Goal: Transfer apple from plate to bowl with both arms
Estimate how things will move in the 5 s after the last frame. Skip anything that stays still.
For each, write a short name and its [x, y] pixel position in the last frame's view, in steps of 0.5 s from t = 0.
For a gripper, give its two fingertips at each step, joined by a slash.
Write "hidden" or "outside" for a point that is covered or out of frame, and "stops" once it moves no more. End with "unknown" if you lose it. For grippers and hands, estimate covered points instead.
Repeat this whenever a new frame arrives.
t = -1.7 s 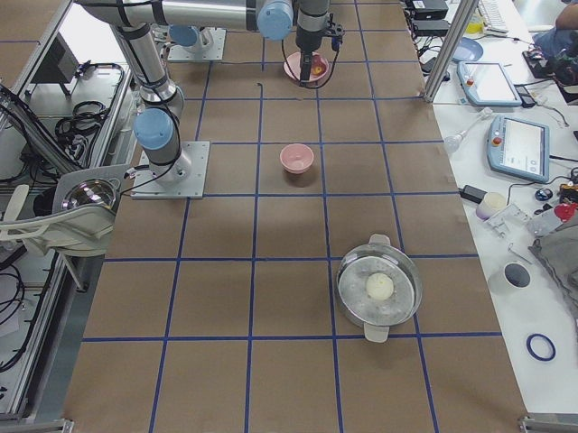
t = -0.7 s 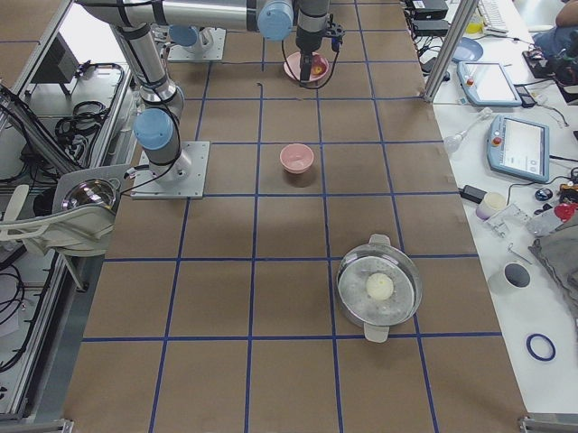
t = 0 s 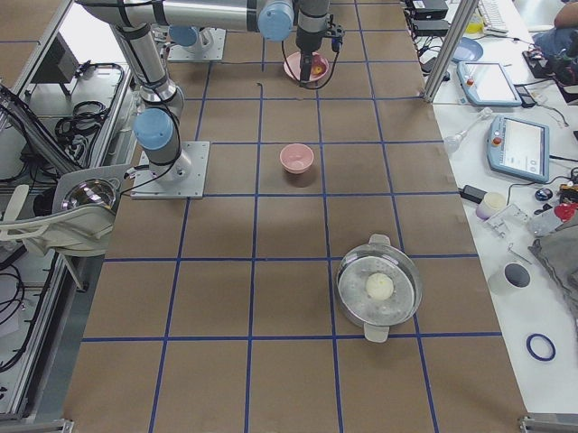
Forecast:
red-yellow apple: [317, 68] [317, 68] [317, 68] [317, 68] [317, 68] hidden hidden [317, 68] [318, 66] [320, 59] [322, 51]
right gripper: [303, 86]/[304, 78] [303, 86]/[304, 78] [303, 86]/[304, 78] [303, 86]/[304, 78] [303, 87]/[304, 79] [308, 100]/[310, 92] [312, 139]/[315, 131] [310, 179]/[312, 170] [304, 181]/[306, 169] [303, 166]/[305, 156] [302, 151]/[305, 143]

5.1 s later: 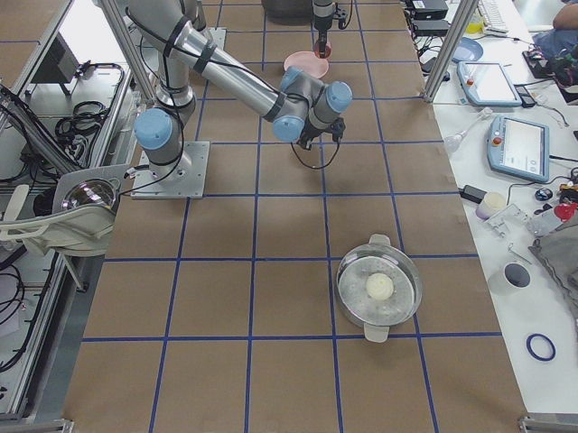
red-yellow apple: [322, 50] [323, 40] hidden hidden hidden hidden hidden [292, 113] stops
right gripper: [302, 147]/[304, 140] [297, 127]/[299, 121] [305, 128]/[308, 121] [315, 130]/[319, 122] [325, 132]/[329, 124] [328, 133]/[332, 125] [329, 133]/[332, 125] [329, 133]/[332, 125] [329, 133]/[333, 125] [330, 133]/[333, 125] [329, 126]/[331, 118]
left gripper: [322, 54]/[322, 47] [323, 44]/[323, 37] [315, 47]/[315, 41] [305, 53]/[305, 47] [296, 59]/[296, 52] [293, 78]/[293, 71] [293, 97]/[293, 90] [293, 115]/[293, 107] [293, 103]/[293, 96] [293, 85]/[293, 78] outside

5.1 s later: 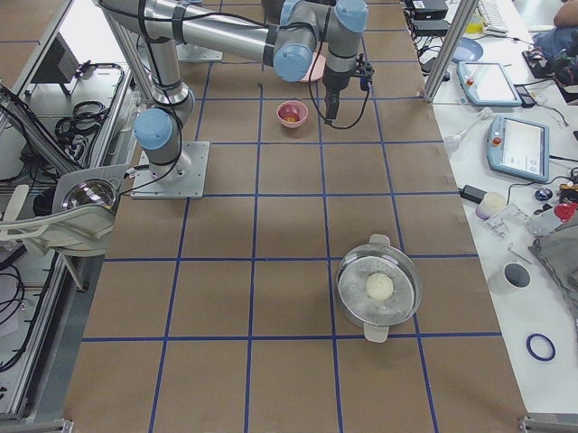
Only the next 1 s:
right gripper: [329, 124]/[331, 115] [325, 109]/[327, 101] [321, 95]/[323, 86]

